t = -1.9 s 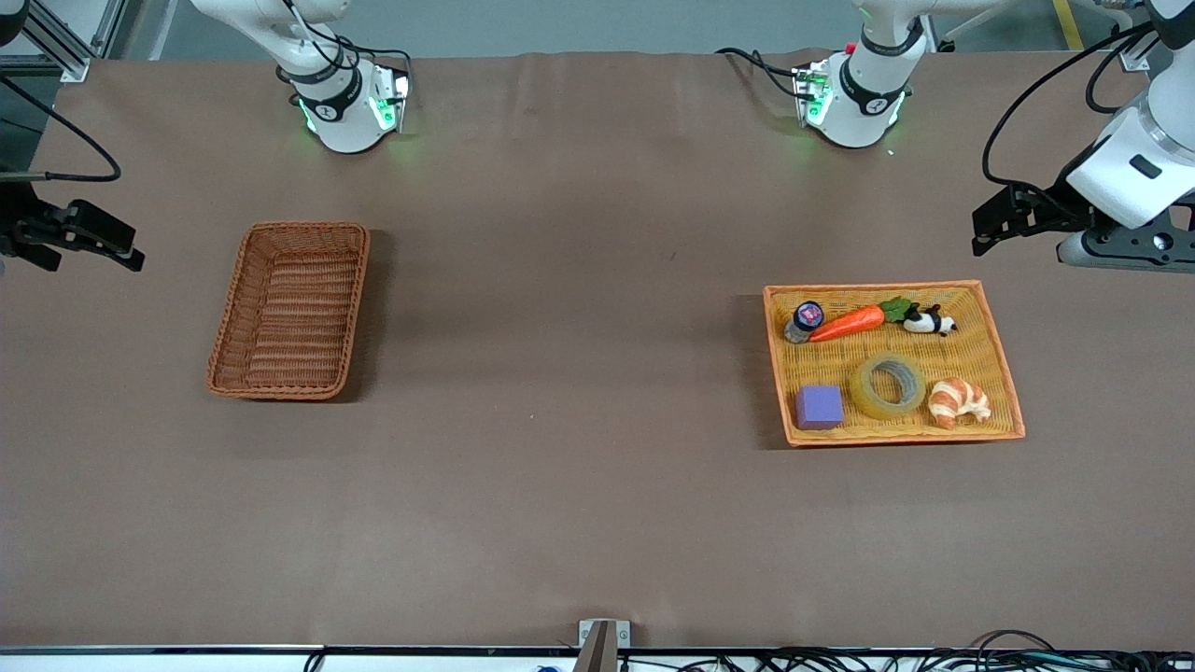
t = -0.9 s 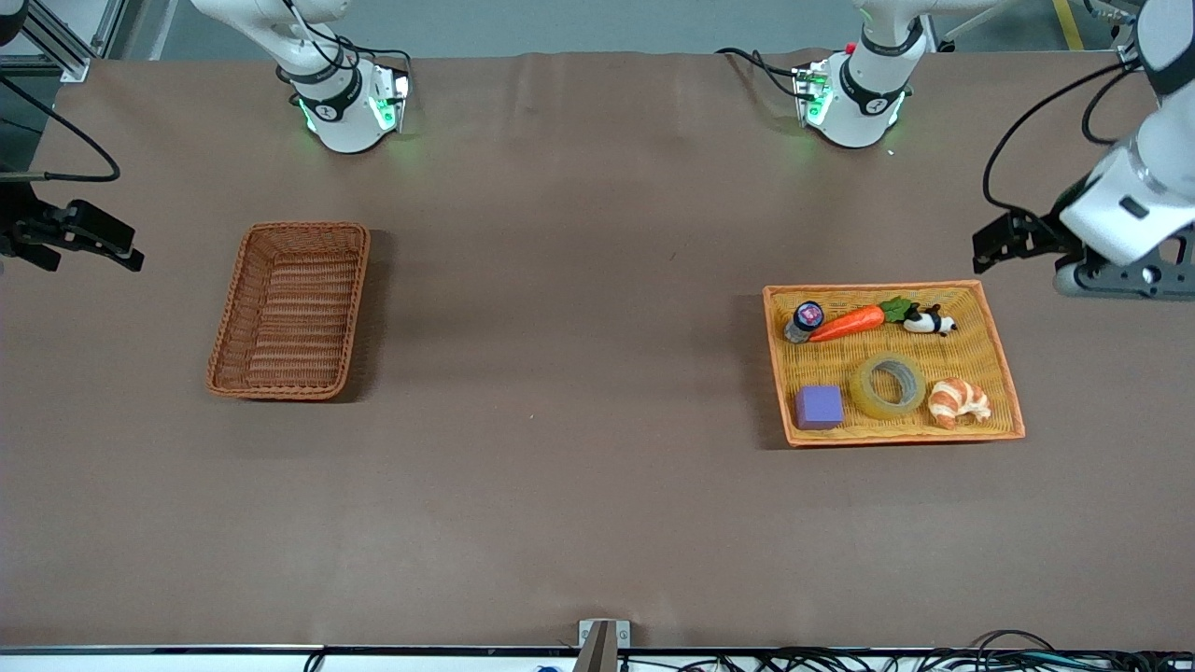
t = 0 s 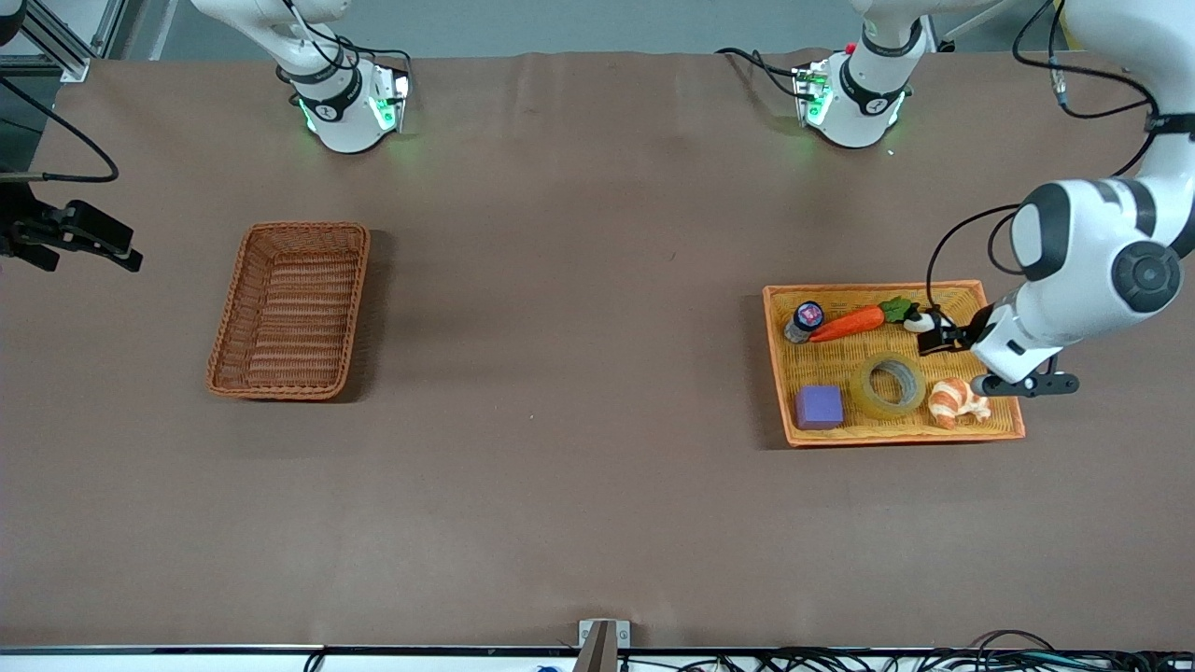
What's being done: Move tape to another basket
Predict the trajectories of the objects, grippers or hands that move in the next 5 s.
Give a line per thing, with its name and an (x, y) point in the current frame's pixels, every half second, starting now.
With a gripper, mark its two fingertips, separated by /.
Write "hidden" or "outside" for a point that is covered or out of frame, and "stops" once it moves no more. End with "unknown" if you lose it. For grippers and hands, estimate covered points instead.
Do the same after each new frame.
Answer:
yellowish tape roll: (887, 386) (887, 386) (887, 386) (887, 386) (876, 378) (729, 347) (604, 342) (540, 340) (536, 351) stops
robot's left gripper: (923, 350)/(977, 348) (902, 374)/(950, 373) (886, 381)/(928, 380) (906, 384)/(918, 383) (902, 376)/(915, 376) (753, 352)/(766, 354) (613, 338)/(624, 339) (555, 339)/(566, 340) (531, 343)/(567, 344) (576, 362)/(632, 355) (736, 369)/(803, 364)
robot's right gripper: (58, 264)/(136, 264) (57, 264)/(134, 264) (56, 264)/(134, 264) (56, 263)/(133, 264) (53, 263)/(130, 264) (52, 263)/(129, 264) (52, 264)/(129, 265) (58, 270)/(134, 271) (61, 272)/(137, 273) (209, 322)/(279, 311) (423, 348)/(480, 339)

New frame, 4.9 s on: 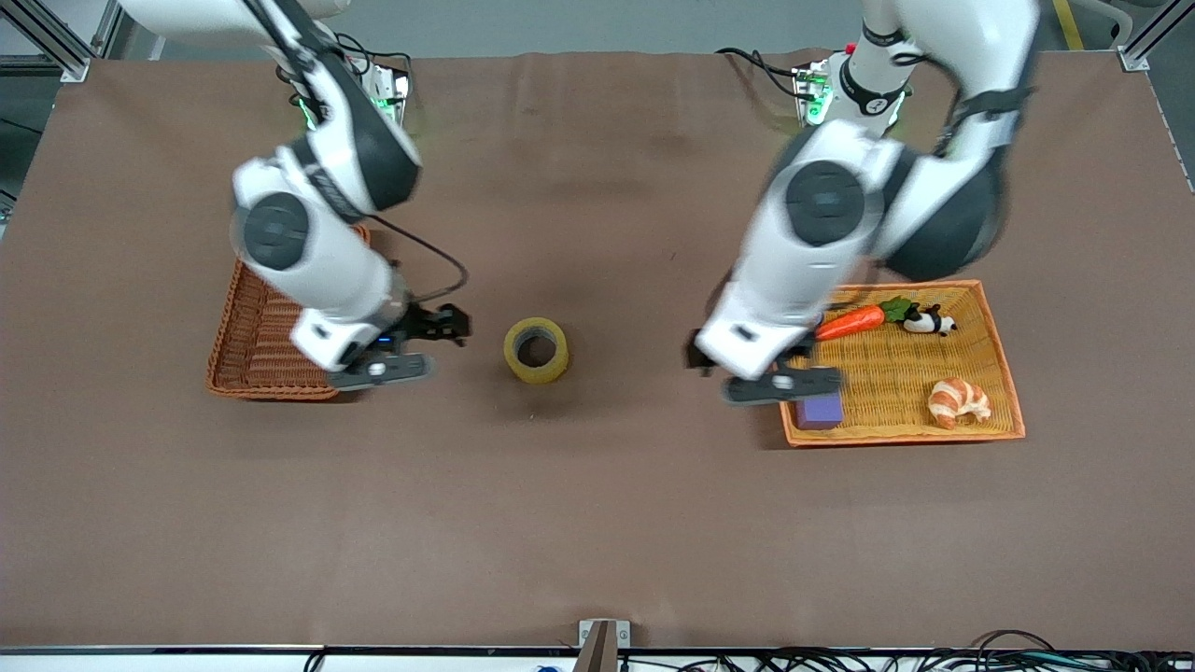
yellowish tape roll: (536, 351) (536, 351) (536, 351) (536, 351) (538, 348) (465, 353) (386, 328) (307, 303) stops
robot's left gripper: (703, 369)/(768, 363) (855, 343)/(928, 337) (919, 313)/(996, 313) (948, 296)/(1022, 299) (947, 276)/(1018, 281) (964, 277)/(1037, 281) (967, 279)/(1041, 283) (965, 280)/(1039, 284) stops
robot's right gripper: (398, 350)/(457, 340) (484, 350)/(535, 342) (494, 350)/(541, 340) (495, 353)/(537, 344) (508, 351)/(519, 350) (427, 353)/(440, 353) (248, 322)/(262, 321) (248, 305)/(260, 303) (270, 306)/(283, 304) (196, 318)/(248, 312) (112, 297)/(181, 301)

